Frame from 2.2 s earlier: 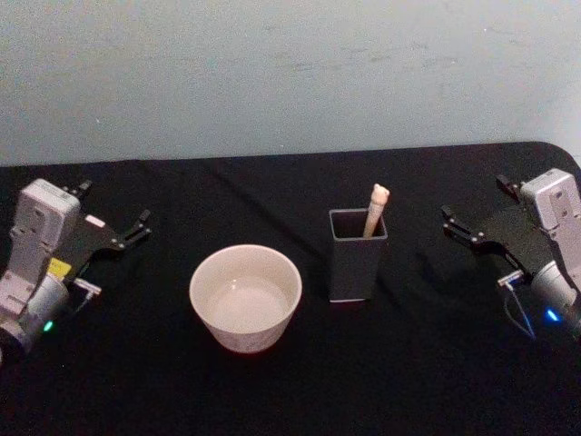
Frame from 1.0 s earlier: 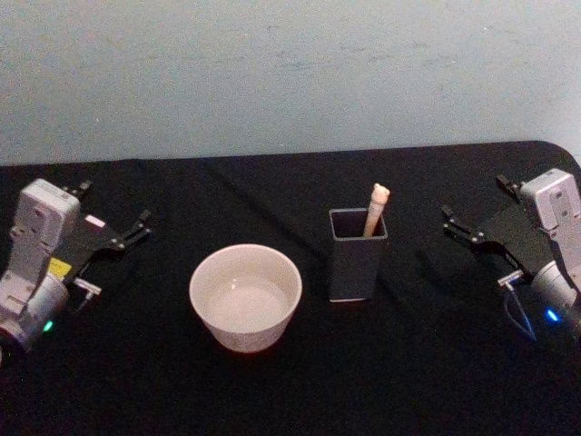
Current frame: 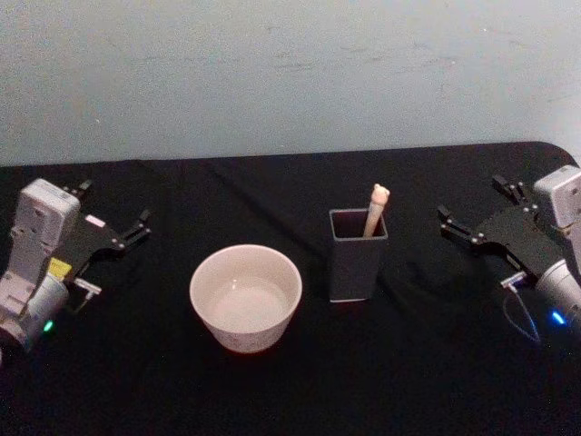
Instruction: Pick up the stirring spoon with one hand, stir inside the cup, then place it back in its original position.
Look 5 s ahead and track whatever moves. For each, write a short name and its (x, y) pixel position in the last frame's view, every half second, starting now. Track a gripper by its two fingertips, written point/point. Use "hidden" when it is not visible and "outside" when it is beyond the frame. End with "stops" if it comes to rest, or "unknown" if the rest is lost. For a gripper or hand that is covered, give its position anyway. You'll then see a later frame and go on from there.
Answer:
metal spoon with beige handle: (368, 234) (368, 234) (368, 234) (368, 234) (368, 234) (368, 234) (368, 234) (366, 228) (366, 197) (353, 172) (312, 186)
robot's right gripper: (446, 212)/(498, 182) (415, 223)/(464, 194) (374, 213)/(420, 187) (353, 207)/(397, 183) (350, 209)/(393, 185) (355, 205)/(388, 187) (366, 200)/(380, 192) (366, 196)/(376, 190) (366, 161)/(376, 153) (372, 114)/(382, 105) (312, 144)/(320, 132)

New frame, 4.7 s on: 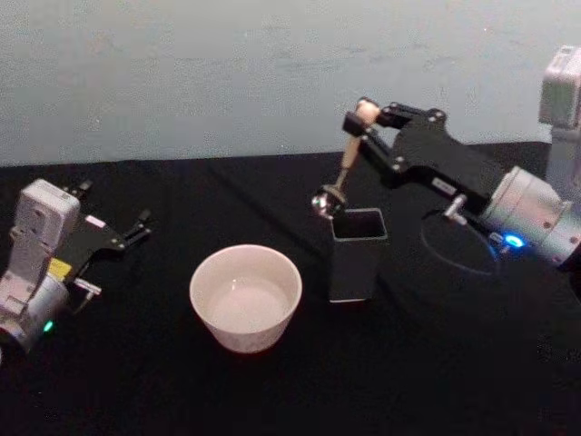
metal spoon with beige handle: (346, 163) (289, 201) (253, 240) (245, 261) (243, 263) (256, 260) (255, 276) (240, 278) (237, 265) (246, 266) (253, 280)
robot's right gripper: (353, 118)/(363, 108) (288, 161)/(296, 149) (250, 203)/(256, 190) (237, 228)/(243, 216) (234, 233)/(240, 221) (246, 229)/(252, 217) (257, 243)/(263, 230) (226, 253)/(232, 240) (226, 230)/(233, 218) (243, 226)/(250, 214) (264, 240)/(270, 228)

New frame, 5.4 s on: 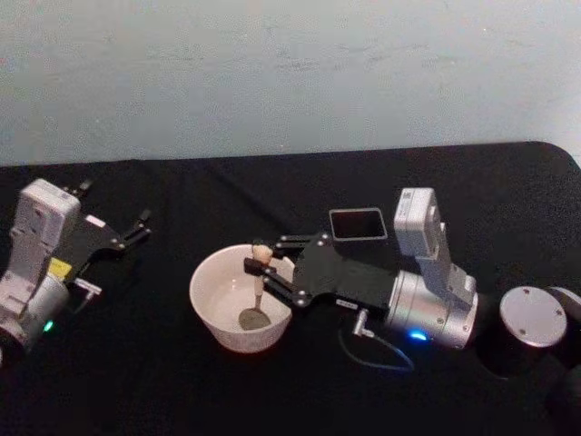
metal spoon with beige handle: (258, 291) (235, 278) (248, 256) (263, 266) (270, 280) (243, 282) (244, 265) (249, 266) (244, 279) (239, 292) (249, 270)
robot's right gripper: (251, 260)/(257, 247) (225, 245)/(232, 232) (239, 224)/(246, 213) (254, 224)/(262, 213) (266, 248)/(273, 236) (227, 254)/(234, 242) (238, 225)/(246, 214) (250, 222)/(257, 211) (264, 244)/(271, 233) (230, 259)/(236, 246) (234, 221)/(242, 210)

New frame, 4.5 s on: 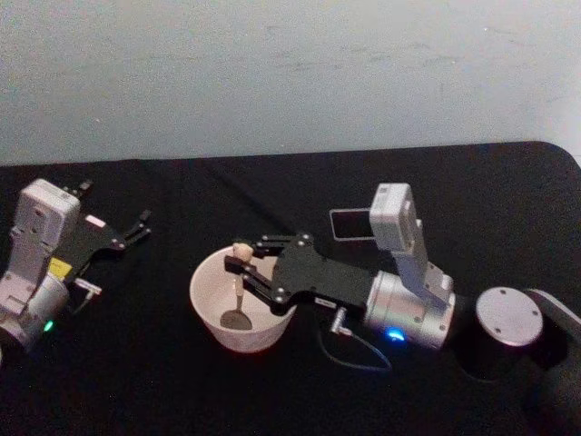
metal spoon with beige handle: (239, 292) (249, 270) (257, 251) (265, 234) (302, 190) (351, 173) (373, 188) (367, 214) (361, 234) (358, 243) (361, 243)
robot's right gripper: (230, 259)/(236, 246) (234, 221)/(242, 210) (250, 218)/(257, 208) (259, 200)/(267, 189) (302, 143)/(310, 131) (363, 132)/(372, 121) (379, 146)/(387, 135) (363, 183)/(371, 173) (356, 206)/(364, 196) (356, 210)/(364, 200) (348, 215)/(368, 191)

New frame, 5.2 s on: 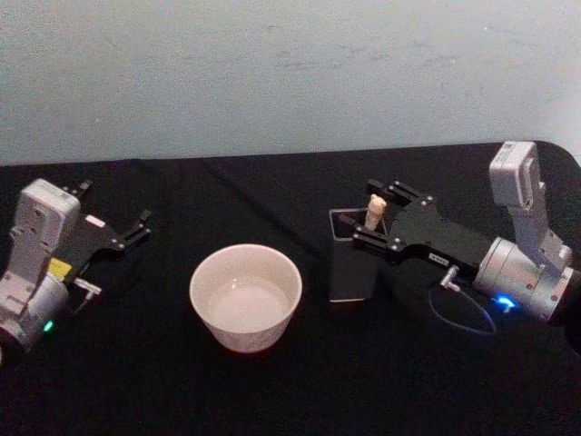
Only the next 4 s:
robot's right gripper: (345, 219)/(371, 188) (343, 219)/(378, 177) (404, 137)/(455, 109) (412, 193)/(463, 173) (409, 200)/(459, 180) stops

